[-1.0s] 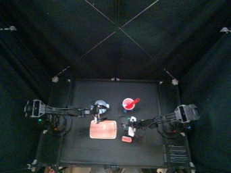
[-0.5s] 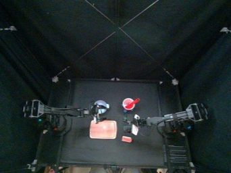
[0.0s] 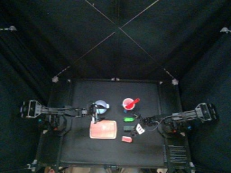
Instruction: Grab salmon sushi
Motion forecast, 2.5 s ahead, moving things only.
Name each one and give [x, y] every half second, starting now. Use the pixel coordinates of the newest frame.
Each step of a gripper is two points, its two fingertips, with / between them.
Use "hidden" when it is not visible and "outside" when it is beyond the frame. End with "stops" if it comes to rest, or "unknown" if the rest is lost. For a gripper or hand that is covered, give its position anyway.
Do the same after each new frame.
robot's right gripper: [129, 135]/[132, 130] [129, 142]/[133, 137] [130, 145]/[133, 137] [126, 146]/[129, 138] stops

